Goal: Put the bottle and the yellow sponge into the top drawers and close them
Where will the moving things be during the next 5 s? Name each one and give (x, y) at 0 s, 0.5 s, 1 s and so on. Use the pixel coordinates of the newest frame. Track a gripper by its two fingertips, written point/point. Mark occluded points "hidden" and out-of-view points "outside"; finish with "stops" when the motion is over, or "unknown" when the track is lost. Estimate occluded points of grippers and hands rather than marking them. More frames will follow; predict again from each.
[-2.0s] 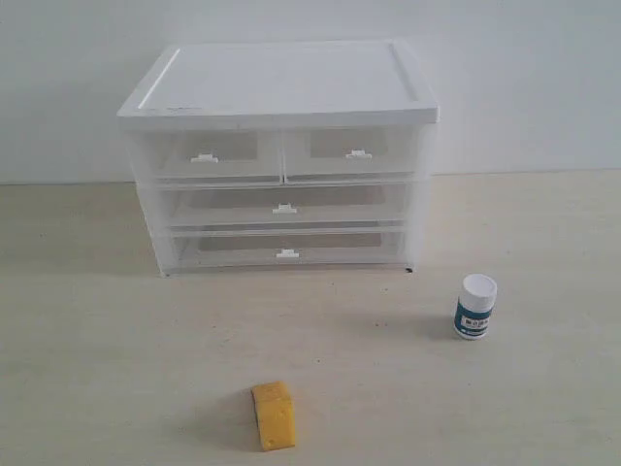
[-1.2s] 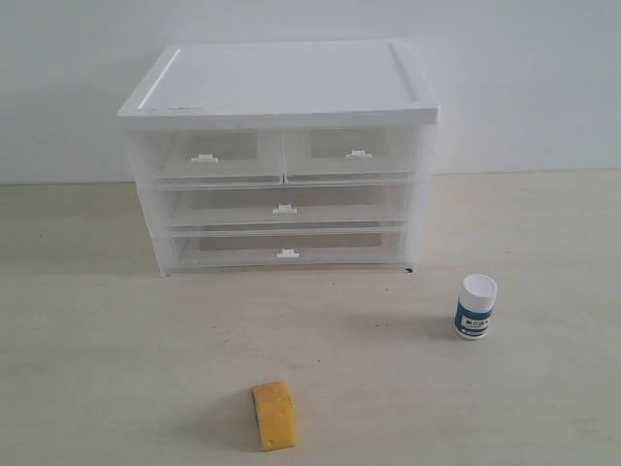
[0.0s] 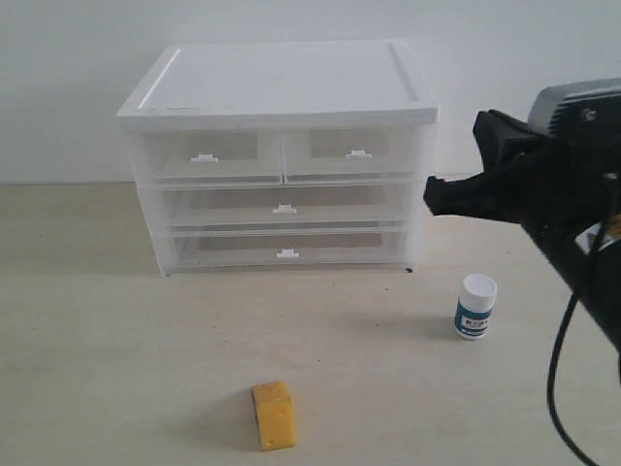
small clear plastic drawer: (350, 149) (350, 149) (350, 149) (350, 149) (350, 149) (350, 149) (350, 149) (350, 149) (353, 159) (355, 171) (356, 181)
robot's right gripper: (483, 119)/(484, 119) (396, 186)/(397, 186) (352, 186)/(379, 183) (322, 180)/(384, 173) (323, 159)/(384, 154) (329, 163)/(389, 160) (329, 158)/(388, 151) (347, 154)/(373, 151) (343, 162)/(369, 158) (341, 185)/(370, 182) (340, 205)/(370, 202)

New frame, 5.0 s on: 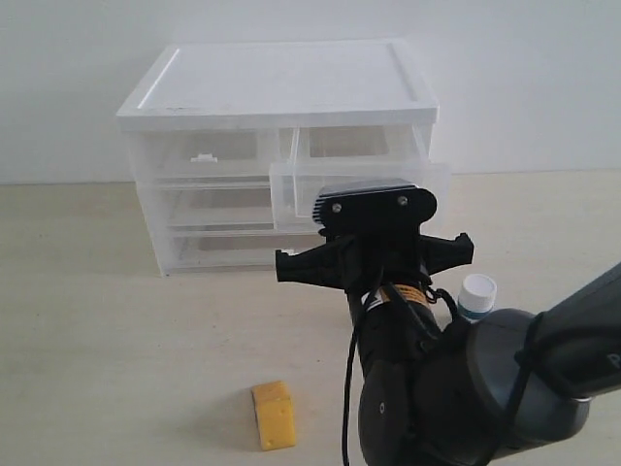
robot's right gripper: (340, 205)/(370, 202) (327, 216)/(409, 209) (326, 282)/(362, 269) (263, 332)/(265, 331) outside (553, 391)/(554, 390) (565, 237)/(565, 237) (618, 299)/(619, 299) outside (590, 262)/(591, 262) (468, 309)/(515, 285)

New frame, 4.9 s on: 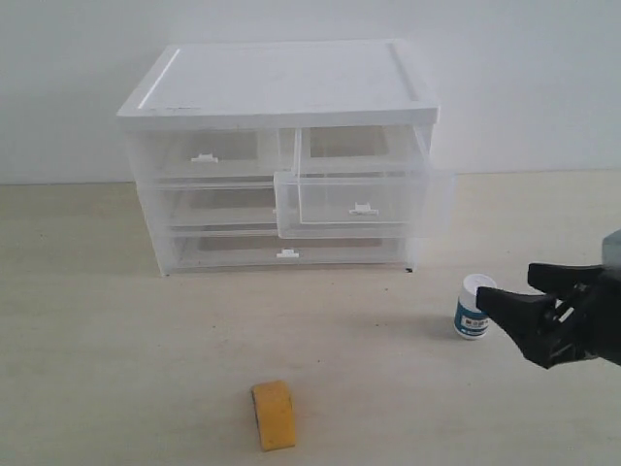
white bottle with teal label: (475, 307) (475, 307) (475, 307) (477, 305) (495, 306) (489, 208) (484, 111) (438, 88) (394, 115) (382, 133) (373, 161)
robot's right gripper: (487, 295)/(533, 274) (460, 294)/(509, 271) (455, 304)/(503, 283) (455, 299)/(487, 286) (471, 300)/(496, 289) (508, 241)/(538, 230) (473, 106)/(499, 86) (430, 58)/(451, 73) (386, 80)/(408, 102) (366, 111)/(387, 138) (368, 105)/(398, 145)

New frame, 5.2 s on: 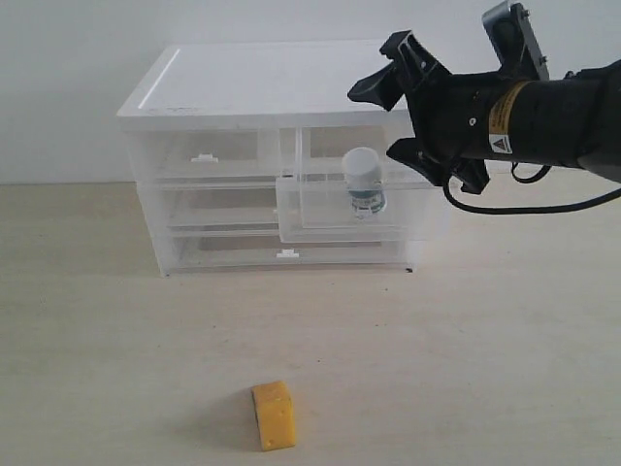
robot's right gripper: (356, 91)/(392, 145) (378, 42)/(433, 76) (428, 66)/(429, 65) (354, 114)/(354, 113) outside (574, 70)/(575, 69) (424, 125)/(425, 124) (408, 155)/(408, 154) (356, 139)/(356, 139) (341, 87)/(341, 87) (421, 141)/(422, 140)

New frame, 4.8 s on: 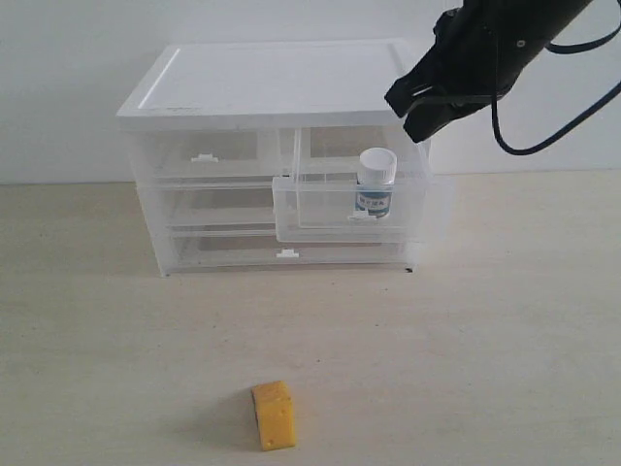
white bottle with teal label: (375, 183) (375, 183) (376, 185) (376, 185) (367, 185) (354, 184) (343, 197) stops
robot's right gripper: (411, 126)/(411, 126) (405, 158)/(406, 158) (349, 138)/(350, 138) (411, 120)/(411, 120) (417, 155)/(418, 155) (381, 162)/(382, 162) (314, 164)/(315, 164) (367, 116)/(368, 116) (353, 207)/(353, 206) (378, 268)/(378, 267) (370, 195)/(370, 194)

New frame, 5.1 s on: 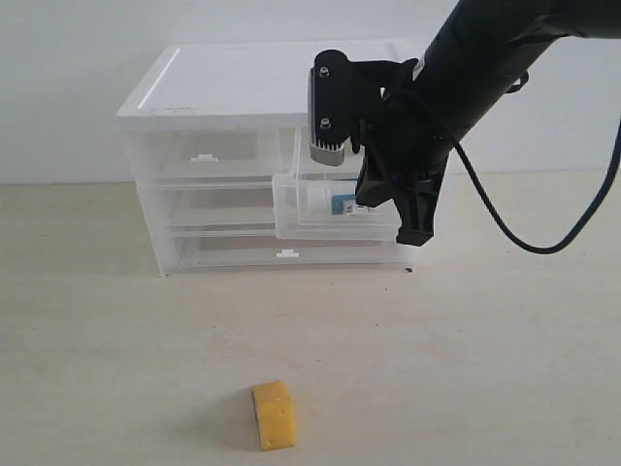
white bottle with teal label: (339, 198) (338, 178) (338, 158) (337, 146) (336, 141) stops
small clear plastic drawer: (358, 186) (356, 175) (355, 165) (353, 157) (352, 152) stops
robot's right gripper: (370, 195)/(370, 194) (366, 198)/(366, 198) (372, 143)/(372, 143) (360, 171)/(360, 171) (382, 134)/(382, 134) (394, 177)/(394, 177) (605, 196)/(606, 196) outside outside outside outside

